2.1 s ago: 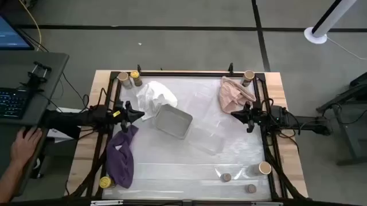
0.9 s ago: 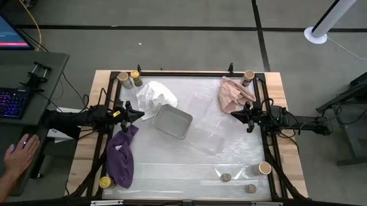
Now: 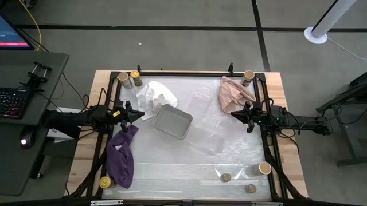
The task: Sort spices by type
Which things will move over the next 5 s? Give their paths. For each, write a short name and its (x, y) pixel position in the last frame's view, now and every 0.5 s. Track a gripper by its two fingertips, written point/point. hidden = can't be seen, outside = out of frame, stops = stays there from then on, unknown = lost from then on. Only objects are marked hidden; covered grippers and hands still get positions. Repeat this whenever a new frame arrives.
robot's right gripper: (231, 113)/(231, 113) (231, 113)/(231, 113) (231, 113)/(231, 113) (231, 113)/(231, 113) (231, 113)/(231, 113) (231, 113)/(231, 113) (231, 113)/(231, 113) (233, 108)/(233, 108) (255, 81)/(254, 81) (232, 95)/(235, 93) (245, 149)/(255, 141)

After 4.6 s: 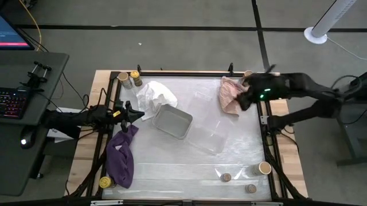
tan-lidded jar of white spice: (259, 169) (259, 169) (259, 169) (260, 169) (262, 168) (264, 169) (230, 157) (225, 149) (223, 141) (221, 133) (222, 134)
robot's right gripper: (233, 103)/(237, 100) (250, 154)/(259, 146) (260, 171)/(270, 163) (260, 171)/(271, 163) (263, 173)/(273, 165) (265, 175)/(273, 167) (230, 159)/(237, 155) (213, 139)/(219, 133) (211, 136)/(217, 128) (221, 137)/(227, 130) (229, 138)/(236, 131)

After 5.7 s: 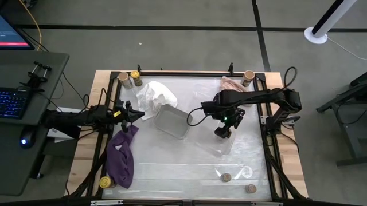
robot's right gripper: (229, 138)/(236, 129) (224, 120)/(233, 114) (241, 70)/(254, 71) (242, 69)/(253, 71) (244, 70)/(254, 72) (242, 71)/(253, 73) (243, 75)/(254, 77) (236, 75)/(247, 77) (234, 80)/(244, 80) (238, 83)/(247, 80) (239, 88)/(247, 84)

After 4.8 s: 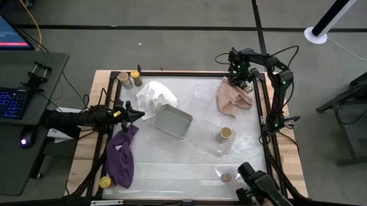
tan-lidded jar of dark spice: (244, 85) (240, 76) (224, 72) (200, 82) (185, 86) (183, 81) (185, 72) (186, 67) stops
robot's left gripper: (145, 114)/(145, 114) (145, 114)/(145, 114) (145, 114)/(145, 114) (143, 112)/(143, 112) (147, 105)/(147, 106) (175, 91)/(176, 106) (166, 72)/(173, 88) (175, 70)/(181, 84) (175, 67)/(181, 81) (175, 65)/(183, 79) (180, 66)/(186, 79)
robot's right gripper: (238, 89)/(248, 85) (240, 79)/(249, 76) (218, 65)/(225, 65) (192, 87)/(199, 87) (179, 84)/(184, 83) (177, 79)/(180, 78) (180, 66)/(183, 67) (183, 62)/(185, 64) stops

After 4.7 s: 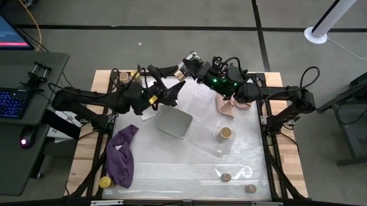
tan-lidded jar of dark spice: (188, 66) (187, 66) (188, 65) (188, 66) (187, 67) (187, 67) (187, 67) (185, 66) (175, 61) (180, 85) (197, 117)
robot's left gripper: (179, 66)/(186, 80) (175, 61)/(183, 74) (176, 63)/(183, 75) (176, 63)/(185, 77) (181, 65)/(189, 80) (179, 63)/(187, 78) (181, 65)/(186, 76) (179, 65)/(185, 75) (165, 58)/(174, 68) (175, 83)/(180, 94) (191, 113)/(192, 123)
robot's right gripper: (184, 60)/(184, 64) (185, 59)/(185, 63) (185, 59)/(184, 62) (185, 59)/(184, 63) (184, 61)/(183, 64) (184, 61)/(183, 64) (184, 60)/(183, 64) (184, 60)/(183, 65) (197, 50)/(197, 53) (224, 50)/(225, 48) (223, 60)/(227, 58)

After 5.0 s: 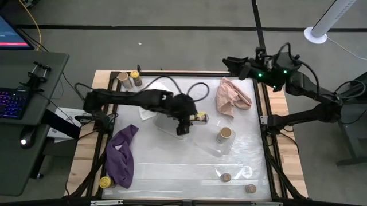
tan-lidded jar of dark spice: (197, 117) (206, 126) (207, 124) (207, 129) (207, 129) (207, 129) (207, 129) (207, 129) (208, 130) (207, 133) (206, 134)
robot's left gripper: (191, 113)/(192, 123) (200, 120)/(200, 130) (200, 117)/(201, 127) (200, 124)/(200, 133) (202, 122)/(202, 132) (201, 122)/(201, 132) (203, 120)/(202, 130) (204, 120)/(203, 130) (205, 121)/(204, 131) (207, 123)/(206, 135) (206, 122)/(205, 135)
robot's right gripper: (223, 60)/(227, 58) (219, 89)/(226, 84) (231, 118)/(232, 118) (216, 127)/(216, 127) (213, 129)/(213, 129) (210, 128)/(210, 128) stops

